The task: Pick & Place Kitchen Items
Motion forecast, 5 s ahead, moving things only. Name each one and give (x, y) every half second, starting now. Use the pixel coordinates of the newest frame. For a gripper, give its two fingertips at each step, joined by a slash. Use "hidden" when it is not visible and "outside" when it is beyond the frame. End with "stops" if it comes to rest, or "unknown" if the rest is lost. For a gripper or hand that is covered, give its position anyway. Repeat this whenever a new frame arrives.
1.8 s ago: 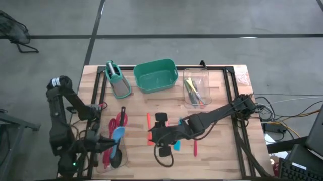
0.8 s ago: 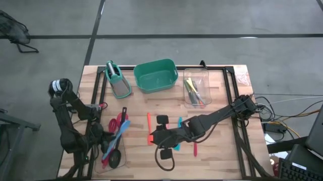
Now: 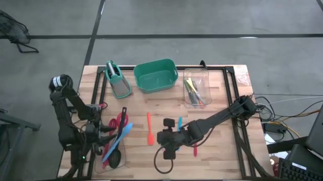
robot's left gripper: (115, 129)/(116, 136) (119, 120)/(120, 122) (135, 131)/(135, 131) (134, 121)/(134, 121) (121, 117)/(121, 118) (118, 120)/(118, 120) (121, 119)/(121, 120) (123, 121)/(123, 121) stops
robot's right gripper: (158, 141)/(158, 139) (164, 135)/(164, 135) (163, 133)/(163, 133) (164, 136)/(164, 136) (164, 135)/(165, 135) (165, 134)/(165, 134) (164, 136)/(164, 136) (166, 134)/(166, 134) (189, 129)/(189, 128) (195, 130)/(200, 127) (192, 128)/(200, 124)

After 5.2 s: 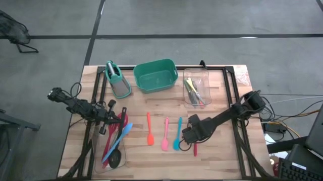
robot's right gripper: (192, 128)/(199, 125) (193, 129)/(197, 127) (195, 127)/(196, 127) (183, 128)/(183, 127) (169, 107)/(169, 107) (156, 77)/(157, 77) (152, 74)/(153, 74) (147, 73)/(147, 73) (151, 74)/(151, 72) (154, 76)/(155, 72) (159, 103)/(159, 100)

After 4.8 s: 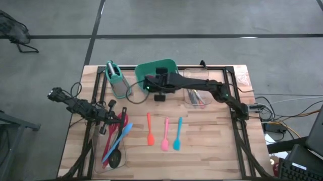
teal spatula: (178, 137) (178, 137) (178, 137) (178, 137) (178, 137) (182, 138) (173, 126) (165, 113) (159, 94) hidden hidden
robot's right gripper: (158, 85)/(158, 81) (164, 124)/(163, 122) (176, 143)/(172, 138) (180, 147)/(174, 141) (180, 147)/(175, 142) (173, 146)/(172, 145) (164, 136)/(164, 135) (151, 117)/(151, 116) (142, 89)/(142, 88) (141, 75)/(141, 74) (147, 78)/(147, 76)

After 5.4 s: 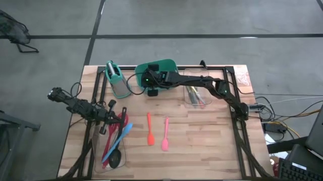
pink spatula: (166, 137) (166, 137) (166, 137) (166, 137) (166, 137) (169, 138) hidden hidden (170, 138) hidden (163, 127)
robot's right gripper: (148, 80)/(148, 77) (152, 104)/(149, 99) (158, 138)/(152, 130) (166, 145)/(160, 139) (168, 147)/(162, 142) (167, 148)/(164, 145) (159, 146)/(159, 146) (162, 150)/(159, 145) (165, 151)/(160, 143) (165, 147)/(164, 144) (158, 139)/(157, 138)

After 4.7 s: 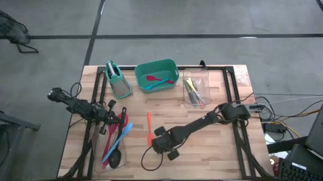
pink spatula: hidden (163, 127) hidden hidden hidden hidden hidden hidden hidden hidden (155, 86)
robot's right gripper: (164, 146)/(163, 144) (154, 132)/(153, 130) (145, 98)/(144, 96) (151, 81)/(151, 81) (144, 93)/(143, 91) (141, 92)/(140, 86) (141, 91)/(141, 88) (144, 87)/(144, 87) (149, 78)/(149, 77) (150, 87)/(152, 83) (148, 122)/(152, 115)

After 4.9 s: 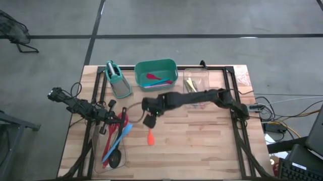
orange spatula: (150, 131) (150, 131) (150, 131) (149, 131) (148, 130) (148, 130) (148, 130) (149, 130) (149, 129) (148, 131) (148, 125)
robot's right gripper: (148, 118)/(152, 112) (147, 133)/(153, 124) (147, 138)/(153, 130) (149, 140)/(154, 131) (151, 138)/(152, 135) (151, 137)/(151, 137) (148, 140)/(149, 139) (148, 142)/(153, 135) (153, 140)/(158, 133) (156, 136)/(158, 134) (158, 130)/(158, 130)

